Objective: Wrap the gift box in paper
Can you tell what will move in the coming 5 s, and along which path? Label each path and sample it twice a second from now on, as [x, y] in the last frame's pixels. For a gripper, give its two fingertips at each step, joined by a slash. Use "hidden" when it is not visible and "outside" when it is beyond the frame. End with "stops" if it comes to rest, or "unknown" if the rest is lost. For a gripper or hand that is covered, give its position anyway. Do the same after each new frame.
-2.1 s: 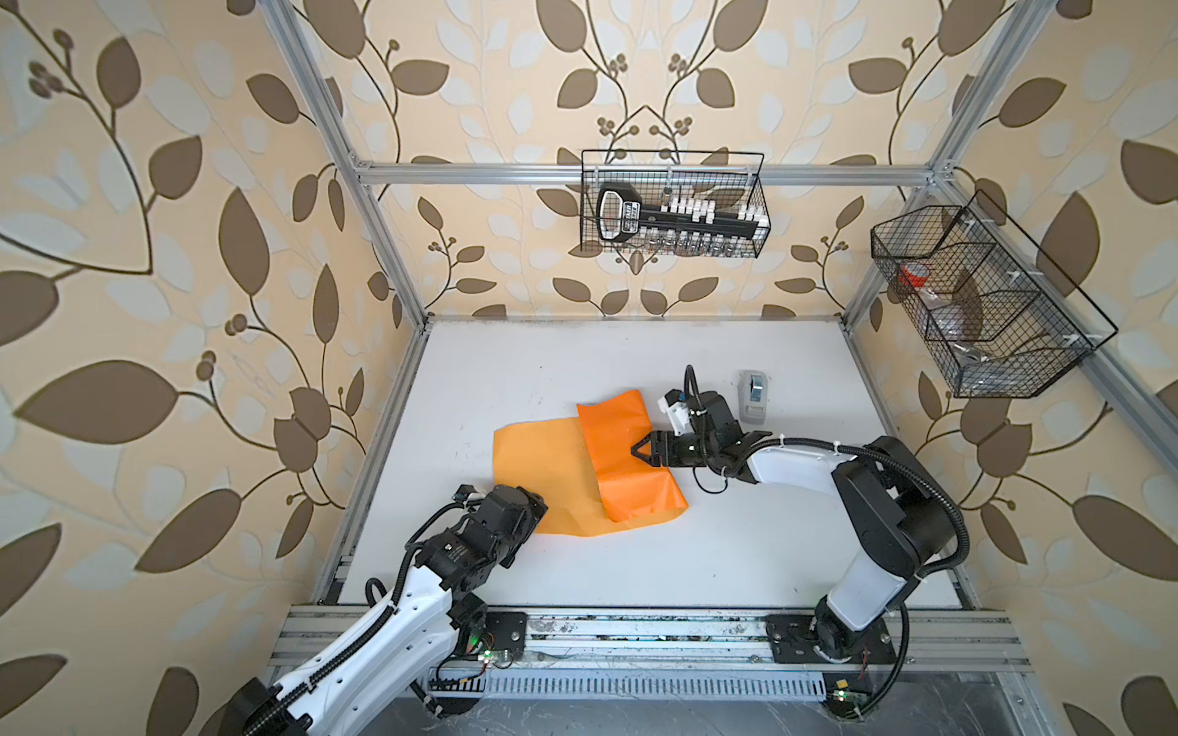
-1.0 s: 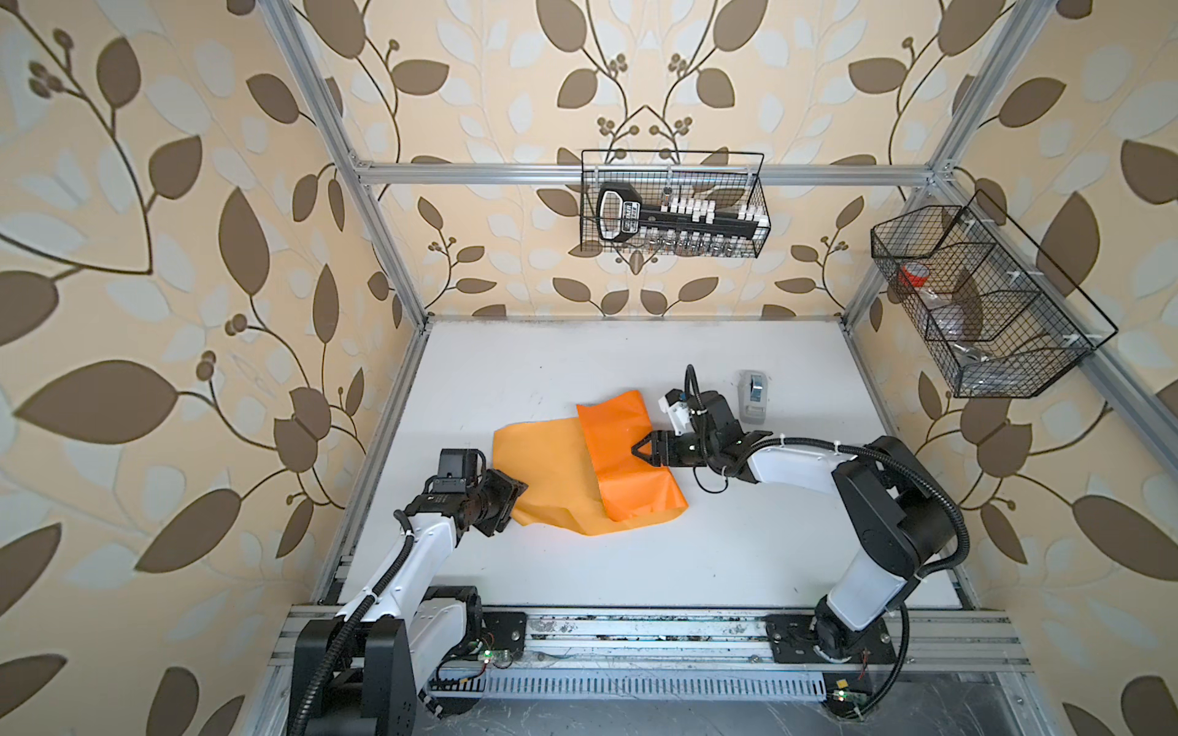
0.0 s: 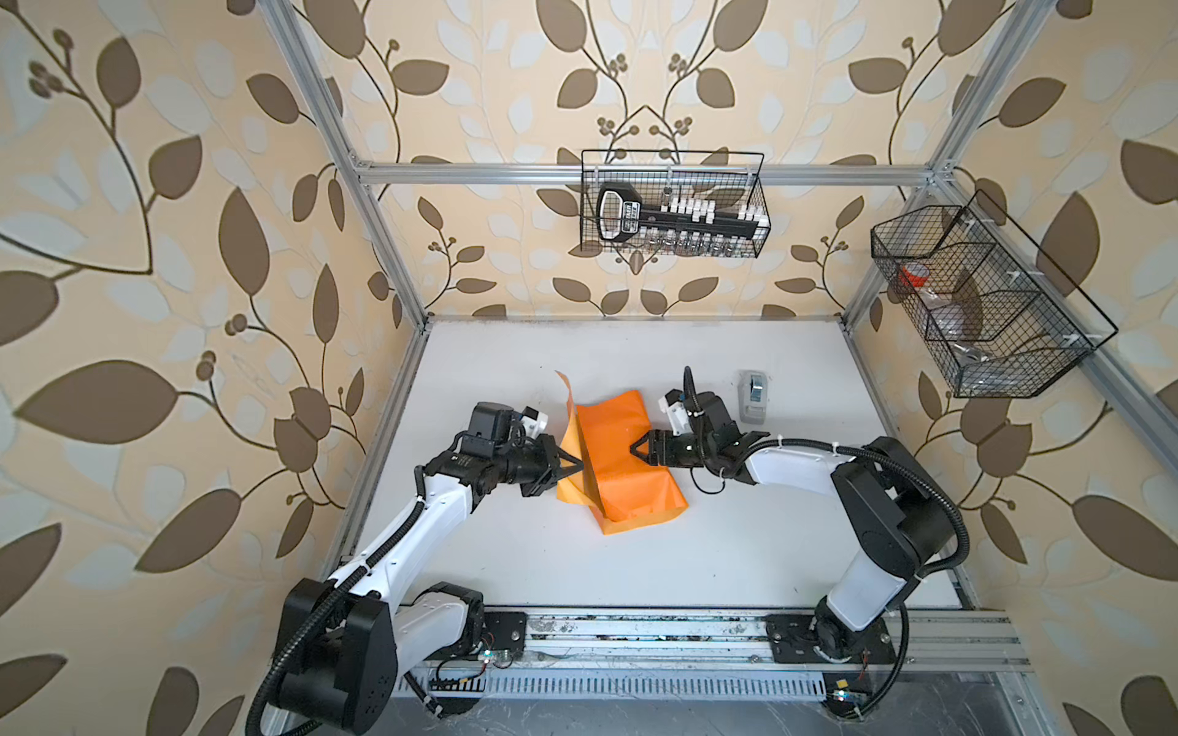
left gripper: [582, 467]/[582, 464] [609, 453]/[609, 449] [630, 458]/[630, 454] [633, 458]/[633, 454] [637, 454]/[637, 451] [640, 457]/[640, 453] [642, 459]/[642, 455] [641, 461]/[647, 454] [617, 467]/[643, 449] [576, 474]/[613, 455] [577, 476]/[611, 462]

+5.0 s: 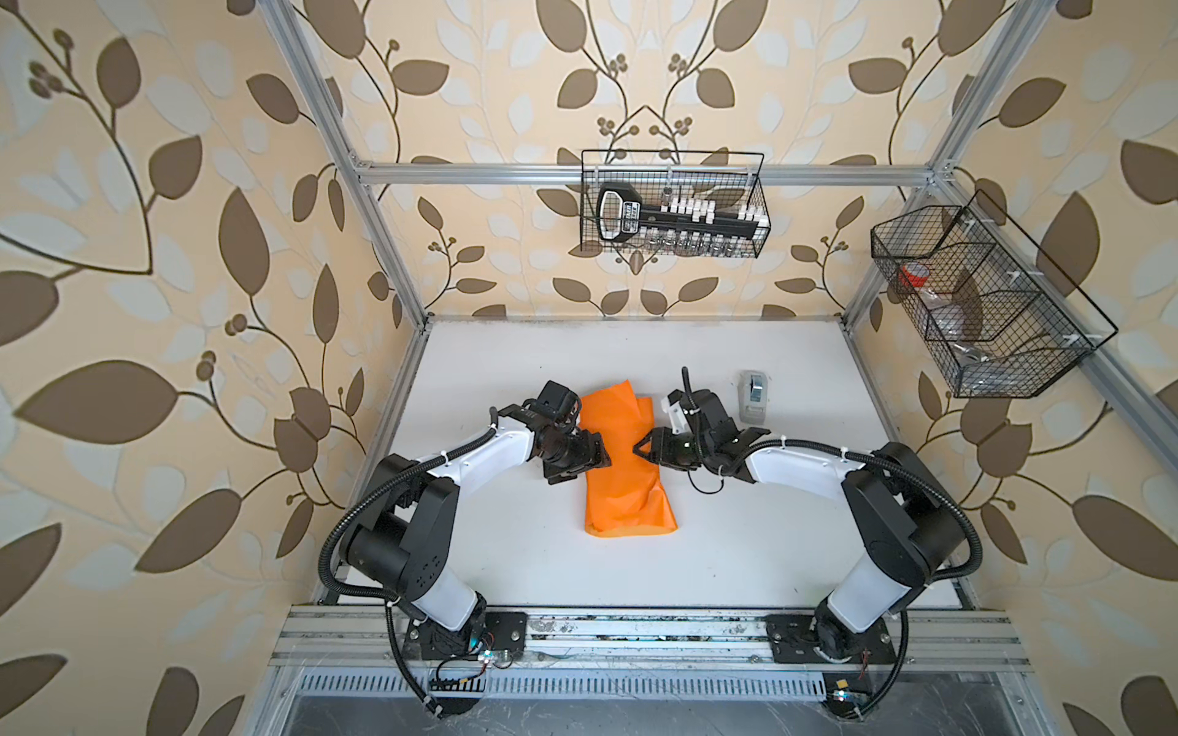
right gripper: [633, 447]/[633, 451] [635, 447]/[635, 451] [656, 447]/[656, 452] [661, 451]/[661, 456] [652, 454]/[652, 459] [654, 442]/[654, 447] [652, 429]/[652, 433] [641, 436]/[641, 440] stops

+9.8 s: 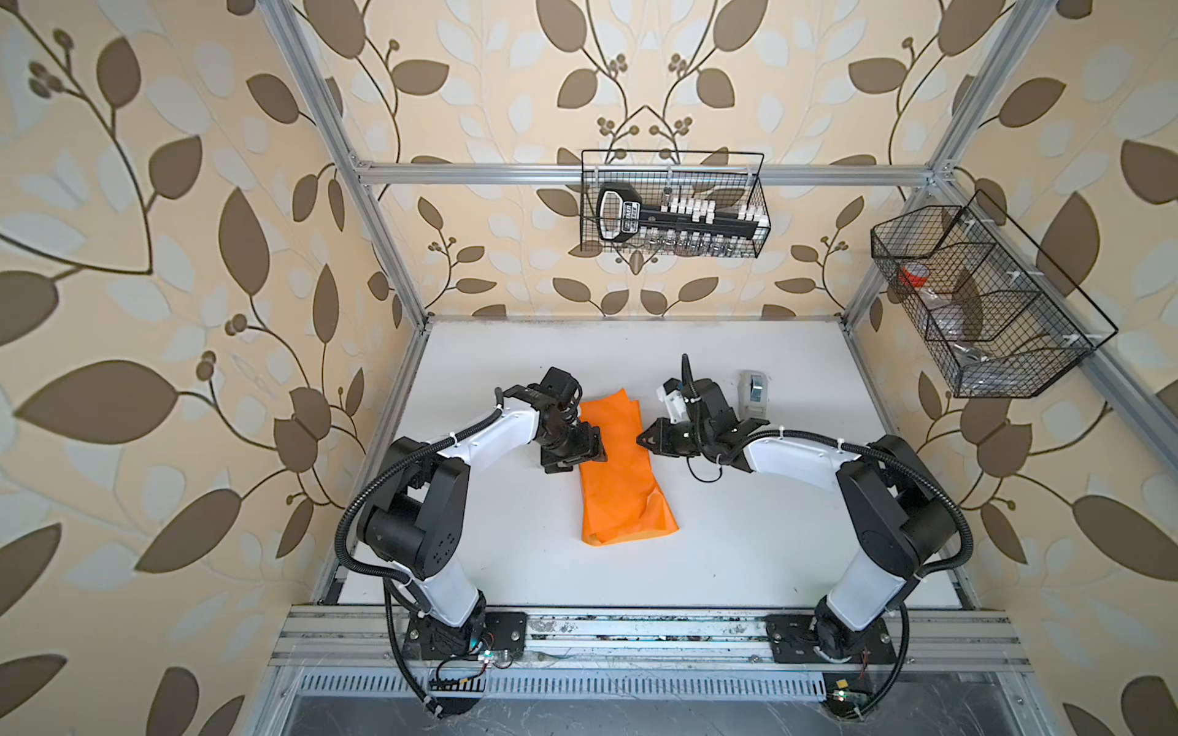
right gripper: [637, 438]/[637, 442] [644, 439]/[644, 443] [649, 431]/[649, 435] [645, 427]/[647, 434] [649, 434]/[650, 441] [657, 449]/[658, 454] [653, 481]/[655, 486] [658, 492]/[660, 498] [693, 462]/[695, 469] [746, 405]/[749, 414] [754, 397]/[757, 406]

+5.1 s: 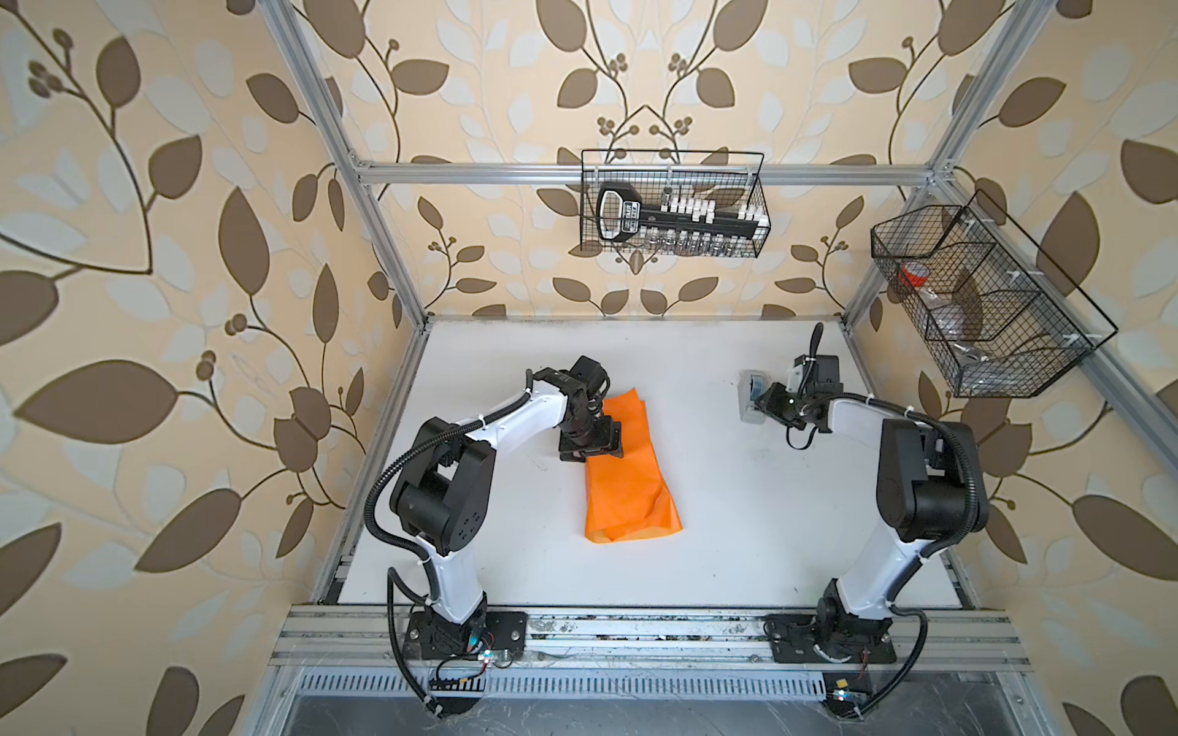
piece of clear tape: hidden hidden hidden hidden hidden hidden [753, 399] [753, 412] [753, 421] stops
right gripper: [753, 397]/[757, 407] [751, 392]/[753, 401] [750, 393]/[751, 400] [749, 394]/[751, 398] [749, 395]/[751, 399] [749, 394]/[749, 397] [751, 401]/[751, 405] [753, 418]/[753, 421] [752, 427]/[752, 431] stops

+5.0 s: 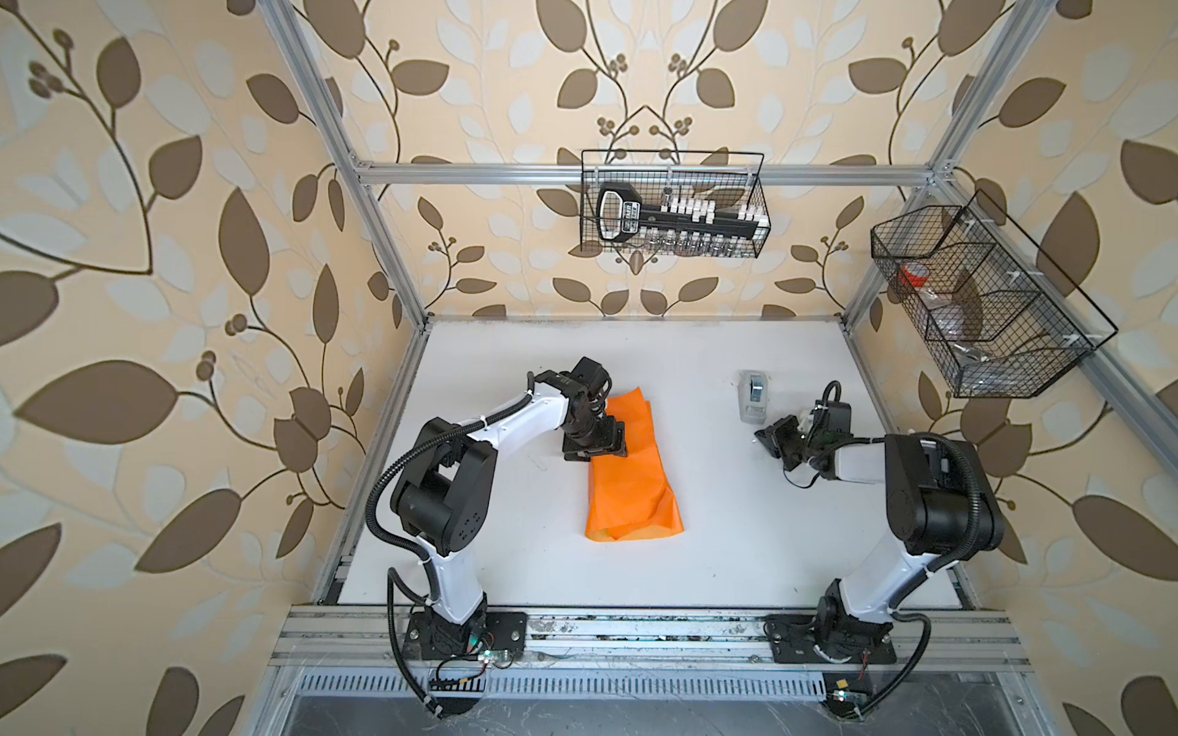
piece of clear tape: [757, 429] [760, 434] [709, 423] [666, 443] [663, 450] [660, 449] [658, 449] [655, 448] stops
right gripper: [755, 432]/[755, 436] [758, 438]/[758, 442] [710, 426]/[710, 429] [670, 450]/[670, 453] [667, 456]/[668, 459] [664, 452]/[666, 456] [657, 448]/[659, 452] [649, 445]/[651, 450] [643, 448]/[645, 453] [639, 455]/[639, 461] [634, 462]/[634, 468]

